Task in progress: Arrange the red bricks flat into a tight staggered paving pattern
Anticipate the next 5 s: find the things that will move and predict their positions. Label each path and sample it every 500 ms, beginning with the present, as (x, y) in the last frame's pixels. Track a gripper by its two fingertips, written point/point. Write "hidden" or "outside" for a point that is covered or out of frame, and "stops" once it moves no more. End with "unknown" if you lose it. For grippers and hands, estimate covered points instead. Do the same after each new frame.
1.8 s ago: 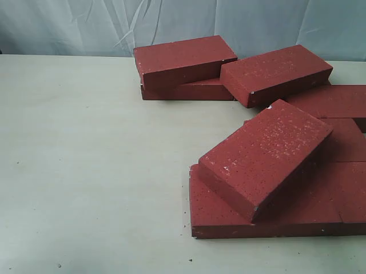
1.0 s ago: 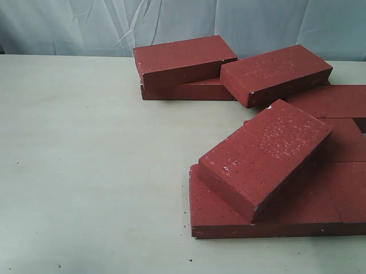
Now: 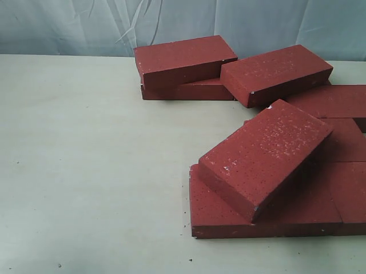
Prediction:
speckled red brick: (265, 159) (265, 159) (265, 159) (250, 160) (223, 162) (210, 166) (209, 166) (199, 156) (186, 144) stops
robot's right gripper: outside (362, 94)/(362, 94) (342, 120)/(342, 120) (325, 129)/(325, 129) (298, 150)/(298, 150) (294, 160)/(294, 160) (254, 192)/(254, 192) (228, 213)/(228, 213) (185, 167)/(185, 167) (192, 146)/(192, 146) (259, 139)/(259, 139)

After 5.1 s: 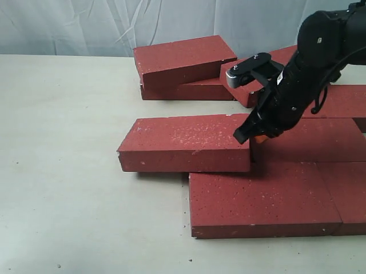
speckled red brick: (186, 144) (180, 142) (180, 141) (179, 138) (179, 136) (179, 136) (182, 128) (187, 114) (189, 110) stops
robot's right gripper: (255, 140)/(255, 140) (242, 126)/(242, 126) (206, 119)/(206, 119) (194, 161)/(194, 161) (179, 148)/(179, 148) (152, 164)/(152, 164) (167, 151)/(167, 151) (174, 128)/(174, 128) (180, 125)/(180, 125) (144, 114)/(144, 114) (104, 104)/(104, 104)

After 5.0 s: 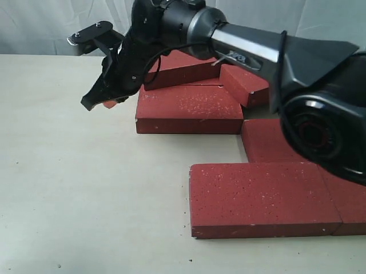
speckled red brick: (189, 110) (189, 110) (198, 110) (204, 110) (212, 110) (223, 110) (228, 111) stops
robot's right gripper: (104, 104)/(104, 104) (117, 109)/(117, 109) (136, 121)/(136, 121) (146, 120)/(146, 120) (152, 122)/(152, 122) (159, 117)/(159, 117) (171, 125)/(171, 125) (175, 123)/(175, 123) (172, 123)/(172, 123) (151, 133)/(151, 133) (156, 110)/(156, 110)

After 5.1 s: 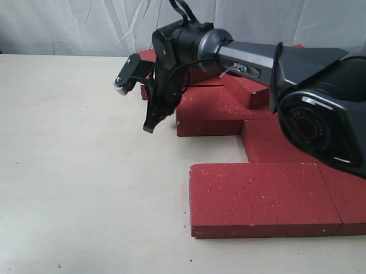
speckled red brick: (230, 111) (238, 110) stops
red brick: (277, 76) (277, 76) (277, 76) (277, 76) (277, 76) (277, 76) (277, 76) (277, 76) (271, 77) stops
robot's right gripper: (159, 117)/(159, 117) (181, 121)/(181, 121) (165, 125)/(165, 125) (137, 111)/(137, 111) (199, 117)/(199, 117) (312, 48)/(312, 48) (333, 49)/(333, 49) (328, 52)/(328, 52) (319, 71)/(319, 71) (328, 74)/(328, 74) (338, 69)/(338, 69)

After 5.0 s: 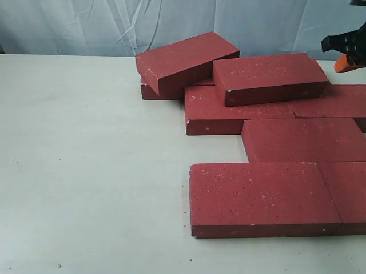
red brick: (270, 79) (270, 79) (270, 79) (270, 79) (270, 79) (270, 79) (270, 79) (273, 77) (280, 67) (282, 60) (259, 74)
robot's left gripper: outside outside (106, 62)/(106, 62) (179, 62)/(179, 62) (206, 61)/(206, 61) (213, 68)/(213, 68) (211, 76)/(211, 76) (217, 76)/(217, 76) (221, 74)/(221, 74) (219, 51)/(219, 51) (194, 59)/(194, 59)
robot's right gripper: (338, 69)/(338, 69) (348, 47)/(348, 47) (344, 54)/(344, 54) (341, 66)/(341, 66) (332, 59)/(332, 59) (325, 69)/(325, 69) (324, 74)/(324, 74) (323, 79)/(323, 79) (331, 64)/(331, 64) (340, 61)/(340, 61) (318, 79)/(318, 79)

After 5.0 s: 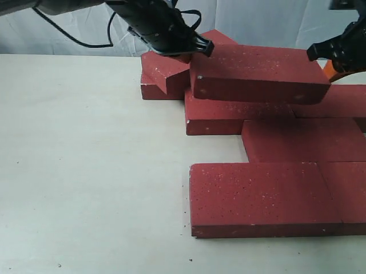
red brick: (259, 74) (216, 100) (160, 109) (115, 128) (112, 138) (112, 147) (112, 147) (112, 147) (112, 147) (112, 149) (113, 151)
robot's left gripper: (194, 59)/(194, 59) (147, 95)/(147, 95) (95, 103)/(95, 103) (57, 113)/(57, 113) (45, 125)/(68, 130) (45, 129)/(45, 129) (39, 112)/(40, 112) (105, 102)/(105, 102) (133, 111)/(133, 111) (147, 120)/(147, 120) (133, 95)/(134, 95)
robot's right gripper: (318, 79)/(318, 79) (275, 94)/(275, 94) (223, 103)/(223, 103) (178, 139)/(178, 139) (177, 153)/(184, 150) (179, 138)/(179, 138) (197, 142)/(197, 142) (218, 145)/(218, 145) (286, 154)/(286, 154) (300, 147)/(300, 147) (286, 137)/(286, 137)

